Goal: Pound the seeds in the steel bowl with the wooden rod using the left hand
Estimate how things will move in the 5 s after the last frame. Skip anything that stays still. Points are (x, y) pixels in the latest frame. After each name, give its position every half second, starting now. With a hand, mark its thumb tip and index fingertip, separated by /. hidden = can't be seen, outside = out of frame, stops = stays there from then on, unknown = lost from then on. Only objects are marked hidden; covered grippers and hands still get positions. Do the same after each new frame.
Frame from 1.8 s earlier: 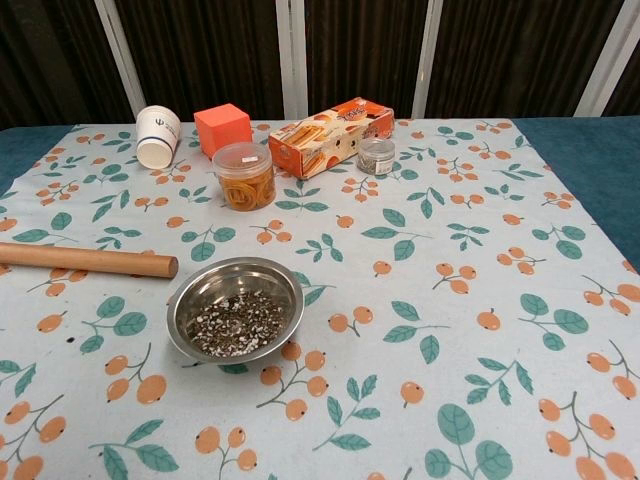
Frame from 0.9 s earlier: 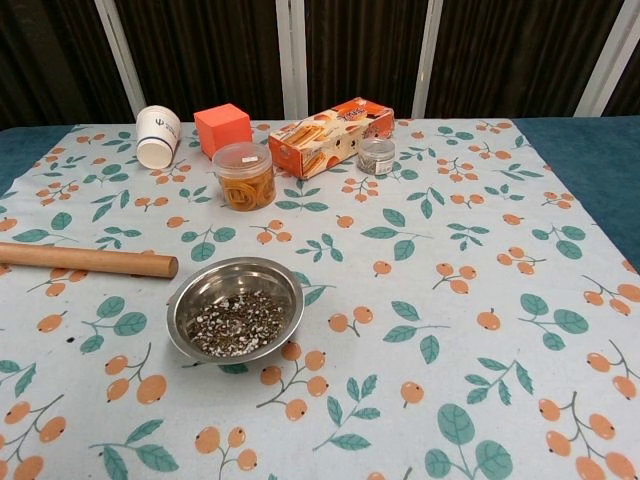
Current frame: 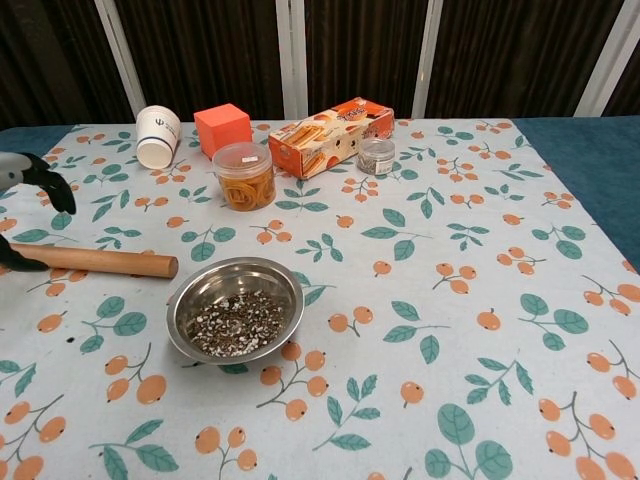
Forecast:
wooden rod: (83, 259) (83, 259) (83, 259) (83, 259) (84, 259) (87, 259) (94, 257) (113, 224) (165, 152) (215, 115) (243, 132)
left robot hand: (47, 267)/(73, 212) (105, 275)/(123, 235) (147, 282)/(159, 251) (155, 281)/(164, 254) (153, 274)/(161, 252) (159, 269)/(165, 250) (171, 255)/(175, 236) (192, 212)/(196, 188) (221, 110)/(219, 77) (240, 34)/(238, 7) (247, 37)/(257, 15)

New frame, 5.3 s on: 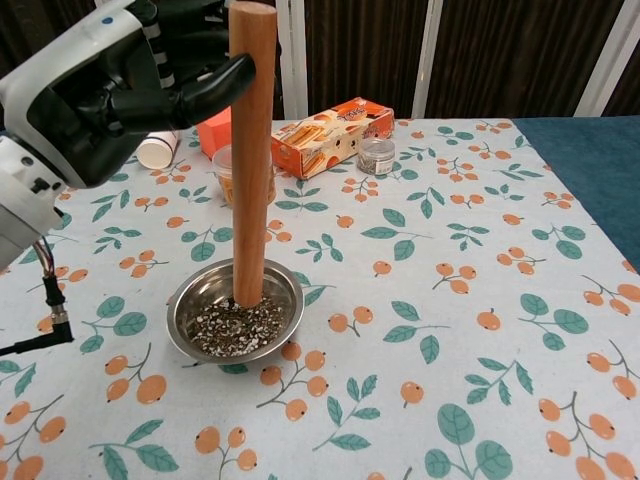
wooden rod: (251, 151) (257, 169) (247, 204) (242, 209) (251, 199) (254, 207) (252, 210) (261, 172) (242, 147) (177, 143) (127, 177)
left robot hand: (252, 62)/(262, 35) (260, 89)/(270, 62) (253, 139)/(262, 112) (247, 144)/(256, 118) (256, 133)/(266, 106) (263, 144)/(274, 115) (263, 151)/(275, 122) (273, 104)/(285, 75) (267, 88)/(276, 54) (229, 115)/(232, 77) (195, 164)/(199, 136)

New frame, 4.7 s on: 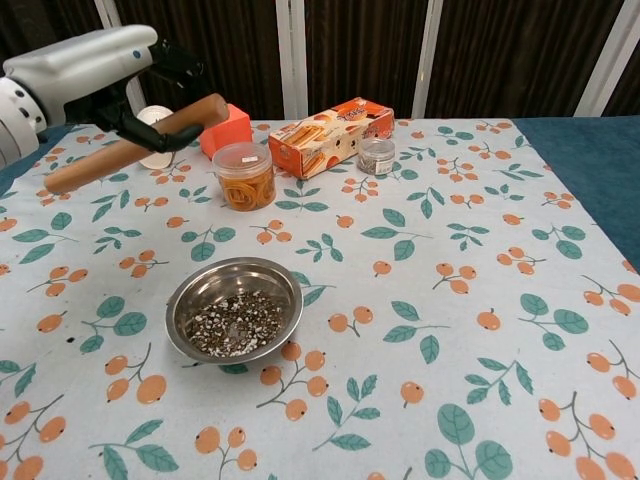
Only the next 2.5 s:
wooden rod: (138, 145) (120, 198) (114, 239) (122, 255) stops
left robot hand: (201, 128)/(205, 96) (190, 189)/(196, 162) (181, 233)/(191, 208) (170, 242)/(189, 201) (159, 236)/(182, 179) outside

